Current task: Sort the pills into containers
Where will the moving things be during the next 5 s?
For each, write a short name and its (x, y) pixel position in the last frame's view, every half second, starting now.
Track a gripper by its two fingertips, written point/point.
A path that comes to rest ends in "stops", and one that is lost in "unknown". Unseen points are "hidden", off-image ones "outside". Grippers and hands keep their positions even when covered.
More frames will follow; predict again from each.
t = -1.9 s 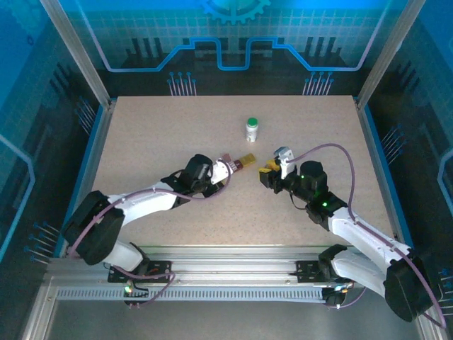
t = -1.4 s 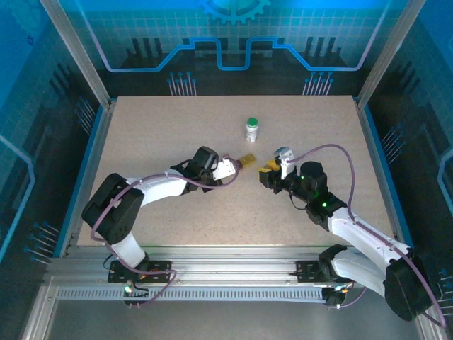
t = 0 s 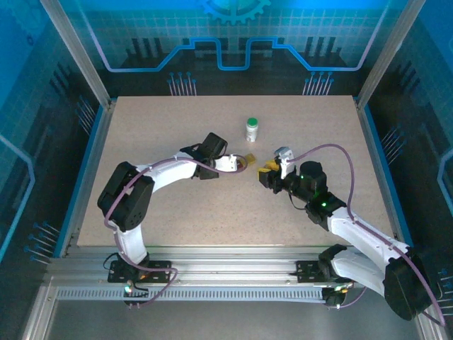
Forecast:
clear glass pill bottle: hidden hidden hidden hidden hidden hidden (227, 163) (225, 161) (231, 164) (232, 172) (233, 180)
silver bottle cap: (264, 169) (264, 169) (264, 169) (264, 169) (263, 169) (263, 169) (263, 170) (260, 168) (251, 157) (239, 163) (239, 174)
robot's left gripper: (211, 160)/(212, 172) (213, 159)/(213, 171) (216, 158)/(213, 170) (216, 156)/(213, 167) (213, 156)/(211, 168) (209, 159)/(209, 171) (209, 160)/(212, 171) (214, 161)/(223, 171) (231, 164)/(237, 177) (236, 169)/(241, 182) (237, 177)/(240, 191)
robot's right gripper: (259, 168)/(266, 163) (259, 168)/(266, 163) (259, 168)/(265, 163) (258, 169)/(265, 164) (258, 169)/(265, 164) (258, 169)/(264, 164) (257, 170)/(264, 165) (256, 171)/(262, 166) (247, 158)/(251, 149) (235, 168)/(237, 158) (233, 182)/(231, 170)

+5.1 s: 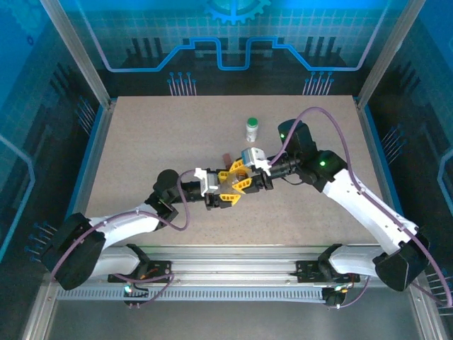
clear glass pill bottle: (234, 181) (229, 176) (224, 159) (230, 160) (234, 160) (234, 158) (233, 164) (232, 169) (232, 170) (233, 168) (235, 165)
silver bottle cap: (239, 176) (234, 169) (227, 149) hidden hidden (238, 150) (238, 157) (238, 163) (237, 163) (238, 161) (239, 158)
robot's left gripper: (238, 179)/(239, 194) (235, 175)/(237, 189) (225, 152)/(233, 163) (229, 154)/(237, 165) (232, 154)/(240, 166) (233, 155)/(241, 166) (233, 164)/(238, 177) (235, 170)/(238, 183) (232, 168)/(236, 181) (230, 163)/(237, 175) (231, 157)/(239, 168)
robot's right gripper: (233, 186)/(231, 175) (229, 179)/(228, 168) (222, 145)/(229, 142) (222, 146)/(235, 146) (228, 142)/(245, 143) (236, 140)/(251, 136) (239, 169)/(242, 152) (235, 174)/(234, 161) (233, 170)/(235, 161) (234, 161)/(240, 157) (235, 170)/(248, 164)

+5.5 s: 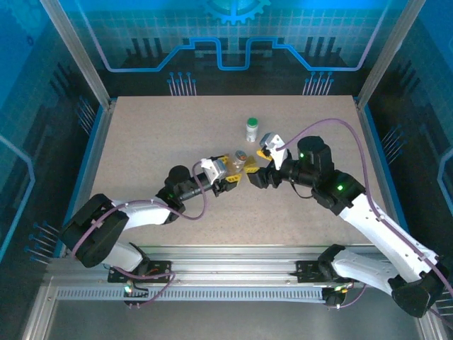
clear glass pill bottle: (236, 162) (234, 173) (234, 178) (235, 176) (238, 174) (245, 177) (241, 173) (237, 179) stops
silver bottle cap: (241, 155) (240, 168) (240, 172) (241, 170) (246, 169) (254, 173) (248, 168) (243, 173) (242, 174) (241, 173) hidden
robot's left gripper: (233, 162)/(240, 174) (237, 174)/(239, 188) (237, 180)/(238, 193) (234, 175)/(238, 188) (235, 168)/(242, 180) (242, 172)/(249, 184) (234, 165)/(241, 177) (237, 177)/(241, 190) (237, 177)/(241, 191) (235, 177)/(240, 190) (231, 172)/(238, 184)
robot's right gripper: (246, 169)/(258, 153) (239, 180)/(240, 160) (237, 179)/(236, 169) (238, 170)/(242, 165) (245, 162)/(253, 163) (253, 154)/(266, 157) (255, 149)/(267, 142) (243, 175)/(243, 153) (241, 184)/(238, 168) (237, 180)/(237, 172) (235, 169)/(241, 167)

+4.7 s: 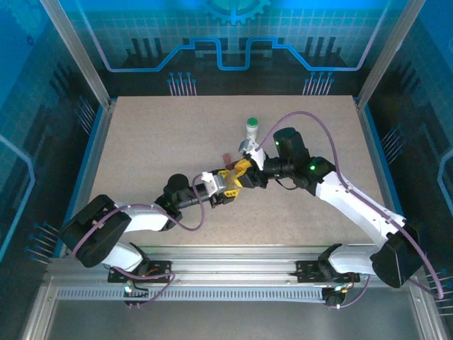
clear glass pill bottle: (234, 179) (235, 177) (235, 175) (235, 176) (236, 177) (235, 177) (233, 173) (233, 167) (235, 168) (238, 170) (254, 160)
silver bottle cap: (240, 173) hidden hidden hidden (241, 171) (240, 170) (239, 165) (239, 159) hidden hidden hidden
robot's left gripper: (234, 176)/(239, 189) (231, 172)/(239, 184) (233, 170)/(240, 181) (231, 166)/(237, 178) (237, 175)/(241, 188) (237, 176)/(240, 190) (234, 173)/(239, 186) (227, 165)/(235, 175) (233, 165)/(241, 177) (234, 166)/(241, 177) (229, 155)/(247, 177)
robot's right gripper: (234, 177)/(237, 170) (238, 168)/(245, 167) (237, 165)/(248, 165) (242, 165)/(251, 155) (237, 175)/(238, 160) (236, 178)/(236, 164) (236, 170)/(239, 162) (238, 161)/(245, 159) (237, 156)/(249, 153) (238, 159)/(245, 158) (249, 154)/(257, 153)

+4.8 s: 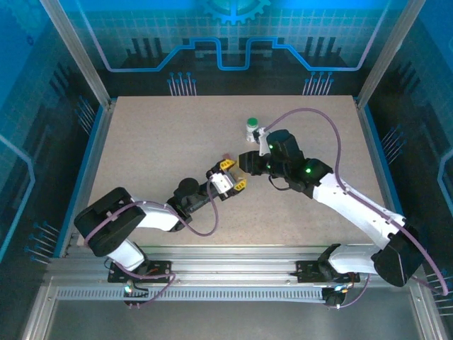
clear glass pill bottle: (239, 170) (277, 144) (282, 135) (286, 126) stops
robot's left gripper: (233, 163)/(244, 178) (222, 149)/(242, 170) (180, 144)/(204, 145) (184, 157)/(202, 153) (199, 155)/(212, 150) (205, 152)/(215, 148) (209, 156)/(218, 153) (213, 161)/(221, 158) (214, 165)/(223, 162) (219, 166)/(226, 163) (220, 172)/(228, 170)
robot's right gripper: (241, 159)/(247, 158) (277, 133)/(285, 133) (289, 122)/(296, 122) (282, 115)/(293, 115) (285, 123)/(299, 125) (249, 160)/(262, 161) (246, 164)/(258, 166) (245, 163)/(256, 165) (244, 158)/(253, 160) stops

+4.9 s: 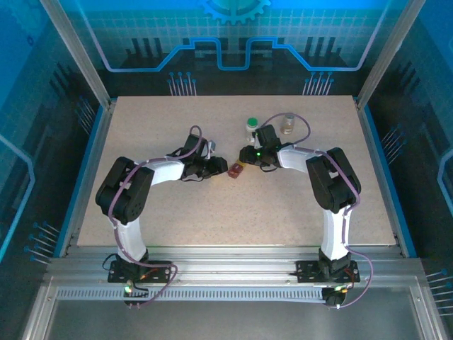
red and yellow pill organizer: (241, 164) (243, 165) (245, 165) (249, 166) (253, 170) (255, 158) (253, 154) (252, 153) (252, 151) (252, 148) (251, 147)
robot's left gripper: (220, 172)/(227, 169) (228, 174)/(235, 172) (232, 175)/(240, 174) (227, 169)/(236, 168) (232, 177)/(241, 177) (240, 174)/(249, 172) (239, 172)/(247, 170) (233, 167)/(243, 168) (249, 166)/(256, 166) (253, 165)/(258, 165) (254, 164)/(256, 164)
robot's right gripper: (242, 158)/(251, 159) (242, 157)/(250, 159) (241, 158)/(249, 160) (244, 160)/(249, 161) (249, 162)/(252, 165) (252, 147)/(254, 149) (250, 144)/(252, 146) (250, 141)/(251, 143) (249, 140)/(250, 142) (249, 136)/(250, 138) (247, 135)/(248, 137)

